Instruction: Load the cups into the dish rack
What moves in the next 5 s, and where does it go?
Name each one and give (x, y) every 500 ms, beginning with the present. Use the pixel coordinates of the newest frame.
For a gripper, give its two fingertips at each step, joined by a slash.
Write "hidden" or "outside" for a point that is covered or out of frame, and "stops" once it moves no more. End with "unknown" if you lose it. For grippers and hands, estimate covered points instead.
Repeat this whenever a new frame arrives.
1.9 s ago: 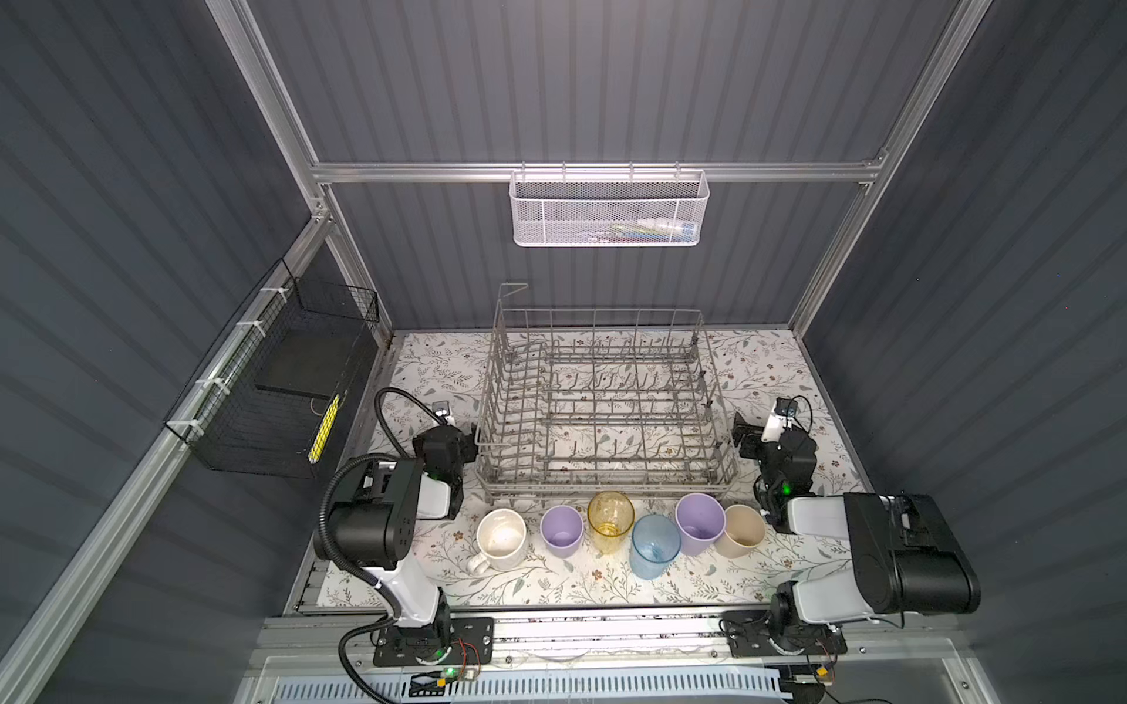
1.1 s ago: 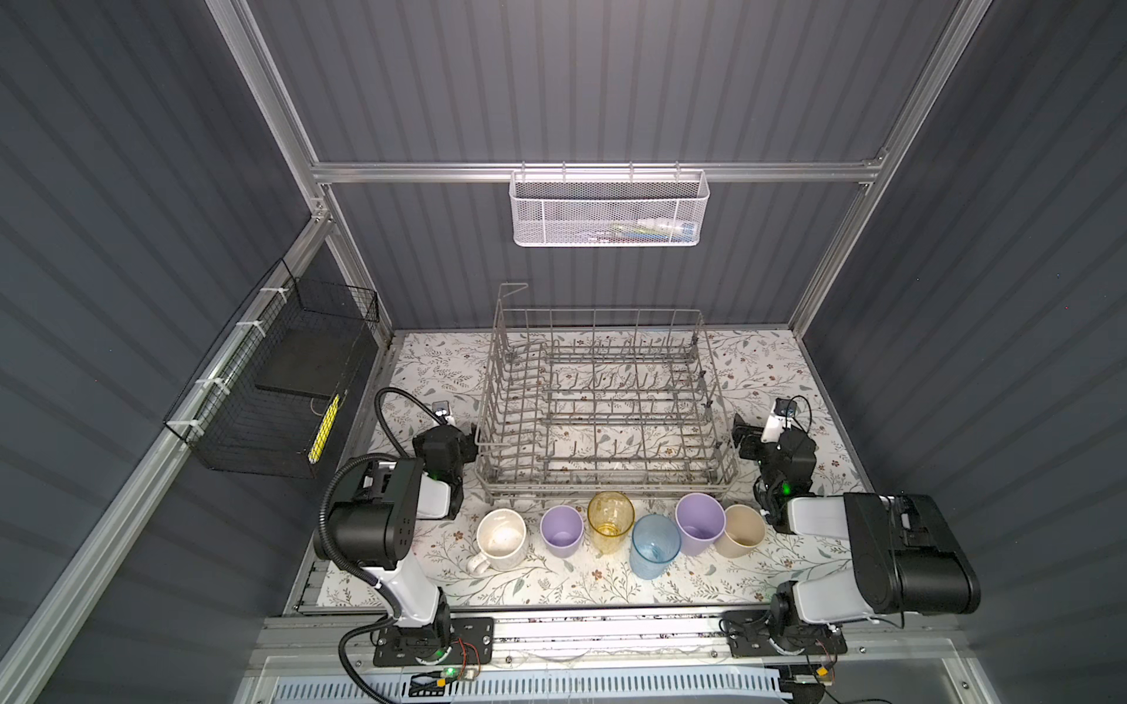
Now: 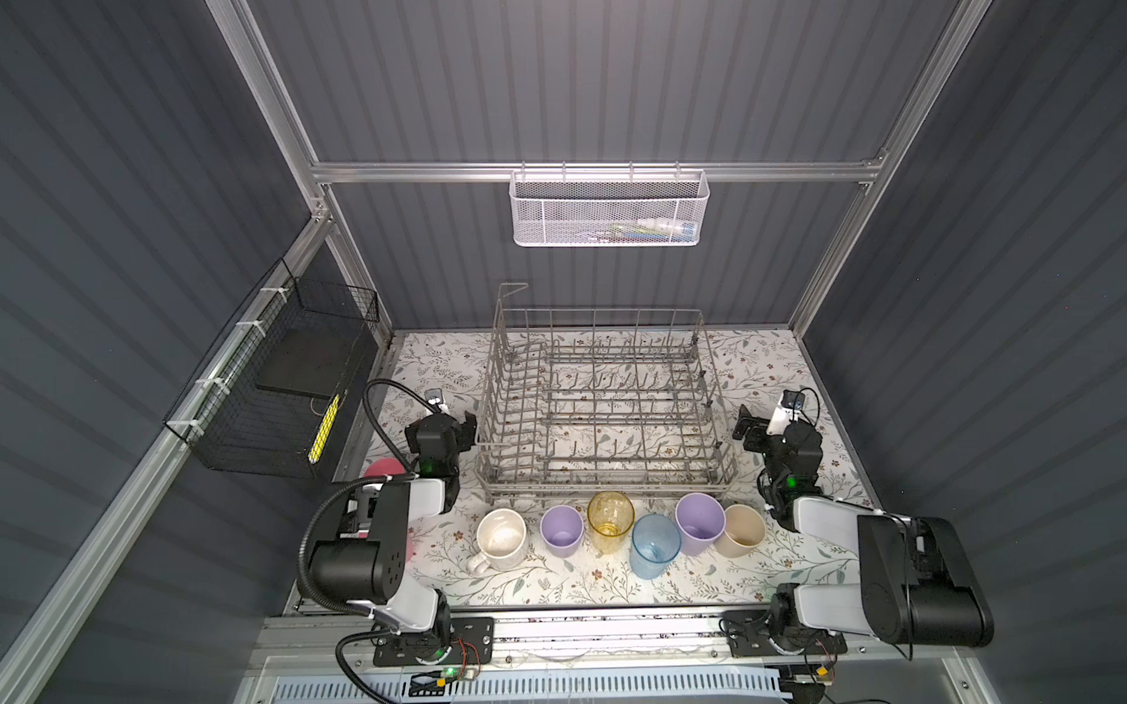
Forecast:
pink plastic cup: (391, 486) (391, 486) (391, 486) (391, 486) (391, 486) (391, 486) (394, 478) (401, 434) hidden (477, 296) (580, 321)
robot's left gripper: (424, 422)/(466, 415) (402, 384)/(447, 371) (397, 414)/(438, 397) (392, 453)/(431, 436) (394, 474)/(427, 459) (403, 473)/(422, 465) (415, 469)/(417, 469) (425, 420)/(427, 419) (428, 342)/(429, 341) (474, 297)/(475, 297) (579, 326)/(579, 326)
robot's right gripper: (742, 407)/(787, 414) (759, 393)/(807, 404) (757, 394)/(803, 407) (752, 396)/(796, 410) (744, 400)/(787, 413) (745, 400)/(787, 413) (744, 400)/(786, 413) (743, 399)/(785, 412) (744, 392)/(785, 406) (749, 366)/(789, 377) (708, 339)/(715, 345)

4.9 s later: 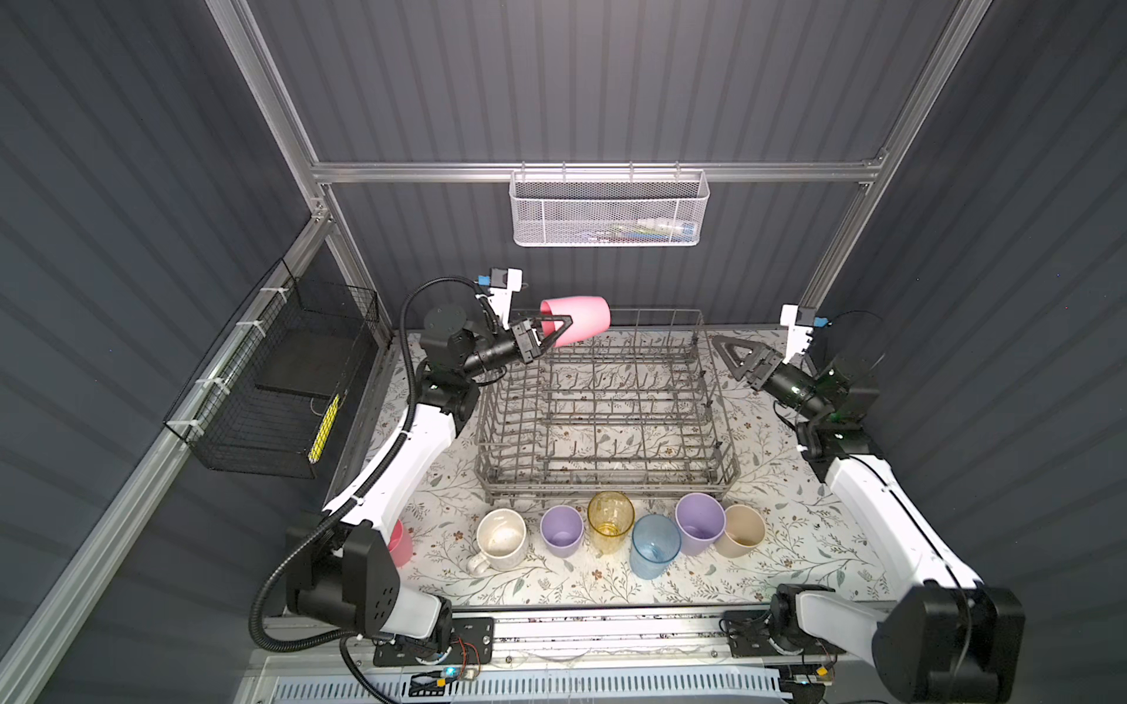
pink plastic cup: (576, 319) (605, 338) (632, 354) (645, 357) (648, 357) (652, 354) (674, 343) (689, 345) (688, 361) (685, 367) (681, 370)
robot's left gripper: (570, 319)/(570, 319) (614, 349)/(614, 350) (623, 355)/(624, 356) (637, 360)/(637, 360) (640, 361)/(640, 362) (639, 362)/(643, 367) (616, 352)/(629, 364) (575, 355)/(596, 363) (570, 365)/(591, 372) stops
robot's right gripper: (715, 339)/(727, 343) (680, 345)/(669, 354) (676, 351)/(661, 358) (659, 356)/(645, 364) (655, 357)/(644, 363) (656, 356)/(644, 361) (689, 345)/(680, 350) (693, 336)/(709, 341) (687, 358)/(714, 360) (678, 360)/(706, 360) (675, 359)/(702, 359)

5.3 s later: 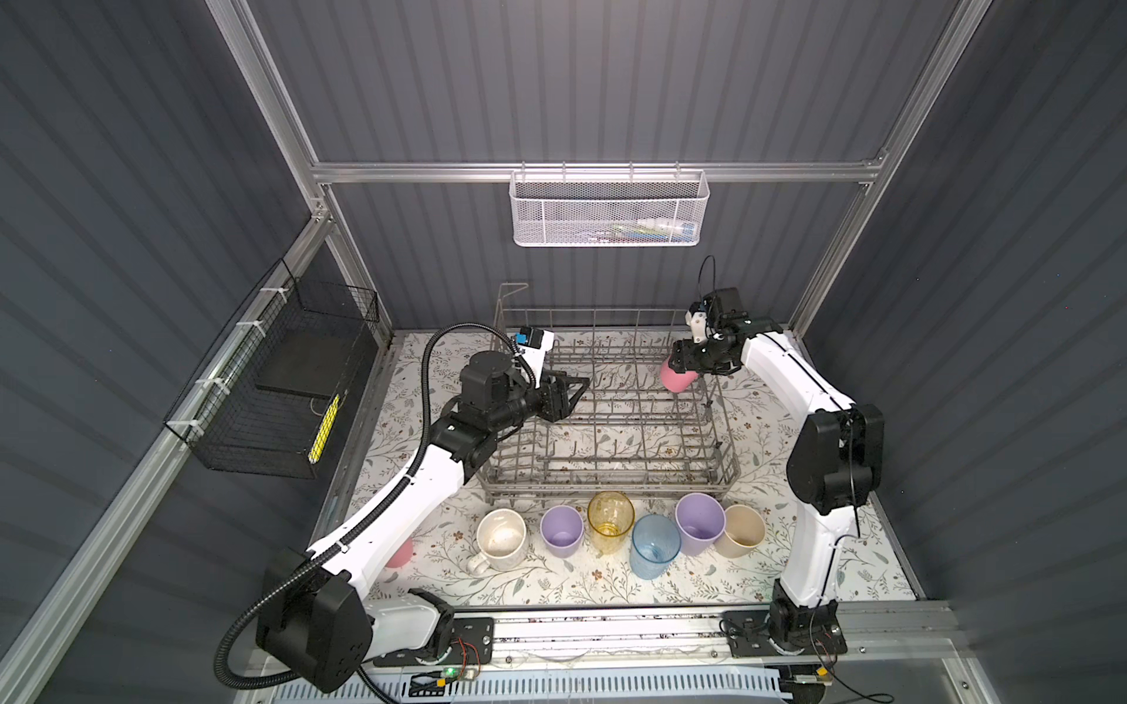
robot's left gripper: (567, 375)/(587, 381) (565, 375)/(586, 381) (565, 378)/(586, 384) (565, 380)/(585, 386) (564, 380)/(585, 387) (564, 380)/(585, 387) (559, 384)/(581, 390) (458, 405)/(495, 398) (402, 487)/(435, 468) (392, 506)/(426, 479) (383, 524)/(417, 494)
robot's right gripper: (670, 364)/(697, 364) (667, 365)/(694, 364) (663, 367)/(690, 366) (658, 372)/(689, 371) (658, 370)/(694, 369) (658, 363)/(697, 364) (665, 344)/(707, 344) (671, 344)/(714, 341) (659, 362)/(697, 356) (647, 374)/(680, 370) (645, 376)/(676, 372)

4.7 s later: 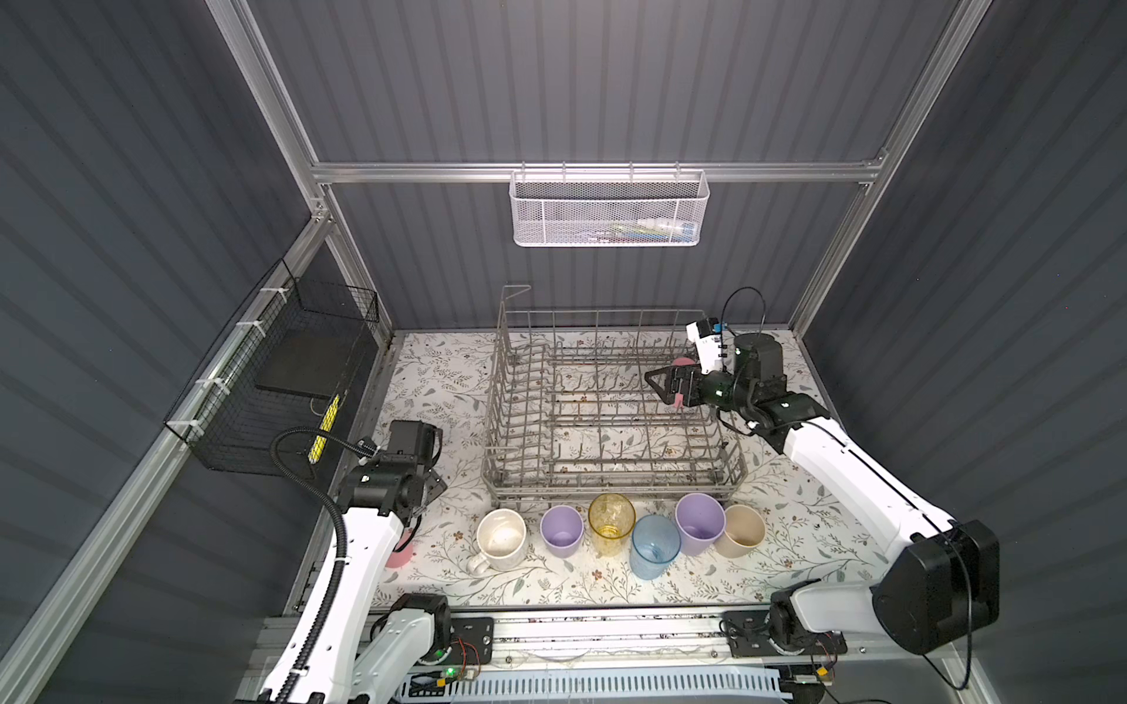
pink plastic cup: (389, 540) (389, 540) (391, 540) (395, 534) (405, 513) (414, 429) (460, 374) (507, 319) (579, 334) (609, 347) (622, 352)
robot's left gripper: (387, 514)/(422, 486) (386, 524)/(417, 495) (395, 527)/(420, 504) (408, 519)/(416, 511) (419, 506)/(420, 505) (422, 419)/(423, 417) (433, 352)/(433, 352) (507, 315)/(507, 314) (576, 331)/(576, 331) (606, 348)/(607, 348) (618, 351)/(618, 351)
robot's right gripper: (646, 376)/(677, 372) (645, 377)/(676, 372) (643, 379)/(674, 375) (644, 379)/(676, 375) (642, 381)/(674, 379) (642, 380)/(674, 379) (645, 374)/(676, 374) (635, 359)/(647, 357) (633, 346)/(625, 353) stops

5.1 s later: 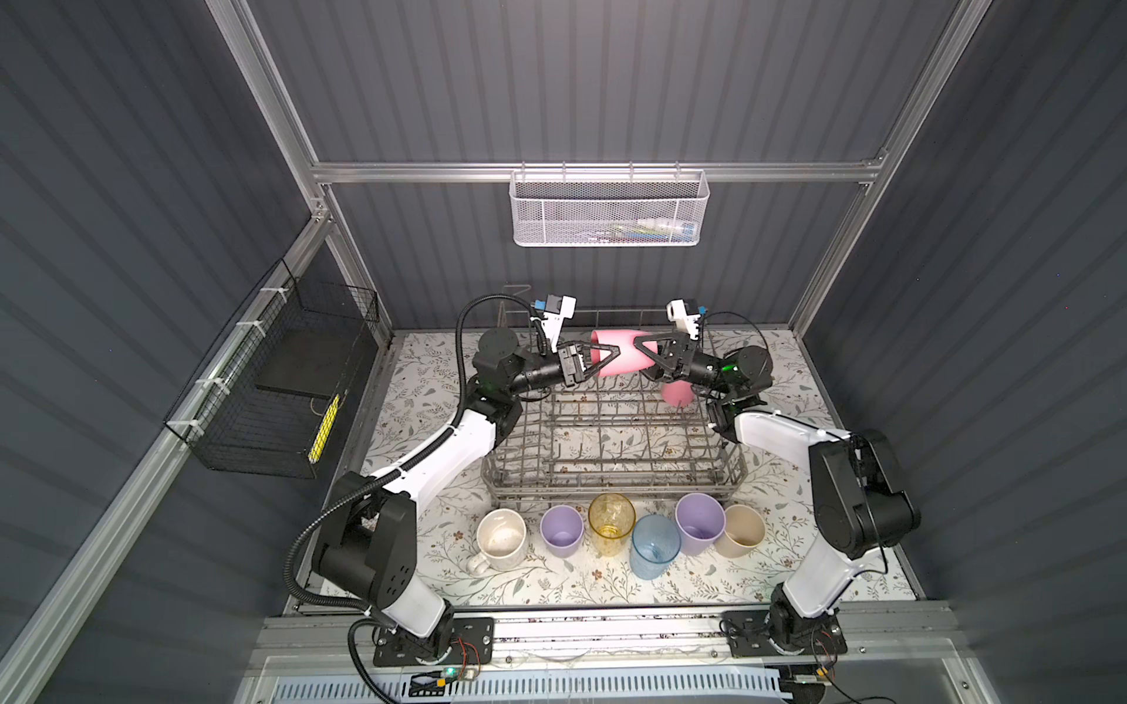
pink plastic cup: (625, 352) (630, 350) (636, 348) (669, 351) (693, 370) (693, 385) (677, 381) (658, 374) (644, 368) stops
robot's left gripper: (620, 351)/(620, 351) (624, 350)/(624, 350) (622, 350)/(625, 352) (605, 343)/(614, 349) (596, 349)/(608, 356) (596, 354)/(608, 360) (595, 357)/(607, 363) (593, 364)/(606, 370) (588, 370)/(601, 377) stops
robot's right gripper: (633, 342)/(621, 352) (629, 344)/(619, 351) (636, 341)/(626, 349) (670, 342)/(663, 349) (687, 357)/(704, 360) (687, 382)/(714, 383) (687, 387)/(716, 386) (653, 366)/(682, 362) (631, 360)/(659, 353) stops

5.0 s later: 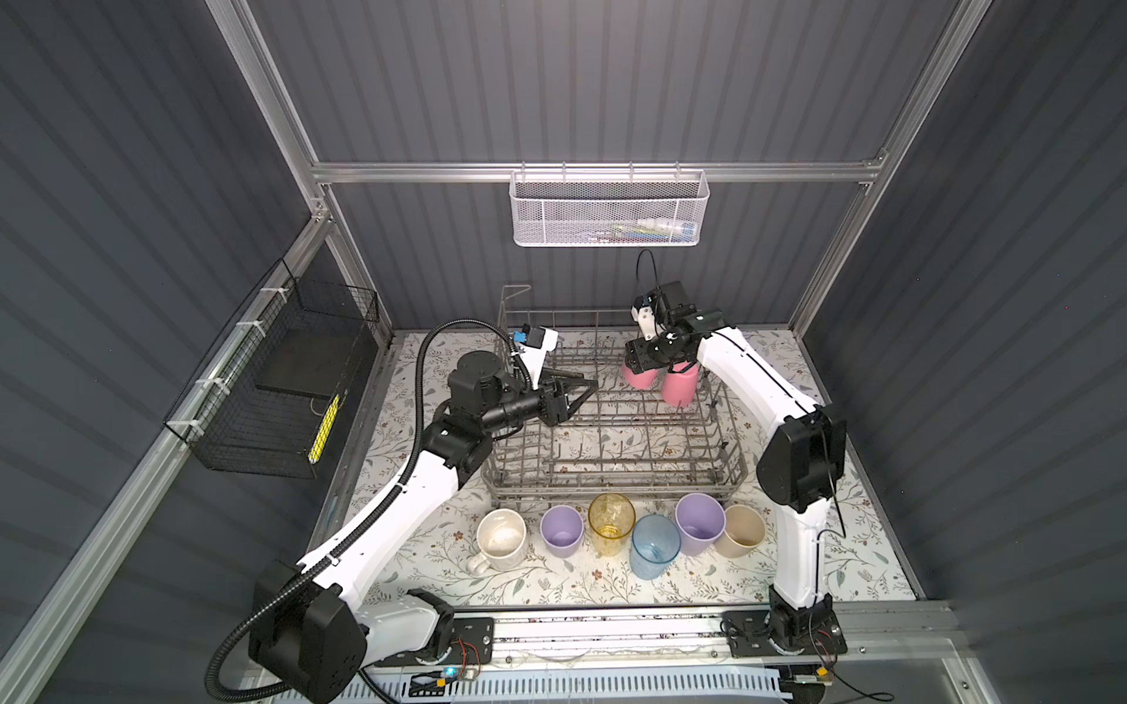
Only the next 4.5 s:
robot's left gripper: (585, 378)/(598, 385) (585, 378)/(598, 386) (585, 379)/(598, 386) (585, 380)/(597, 387) (585, 380)/(597, 387) (580, 382)/(594, 389) (531, 401)/(552, 407) (556, 415)/(574, 425) (638, 469)/(648, 494) (658, 494)/(665, 520)
robot's right gripper: (627, 363)/(654, 355) (626, 368)/(653, 361) (623, 373)/(653, 365) (621, 376)/(653, 368) (621, 377)/(656, 368) (628, 356)/(667, 347) (642, 353)/(685, 344) (702, 368)/(748, 368) (728, 377)/(772, 385) (726, 382)/(769, 392)

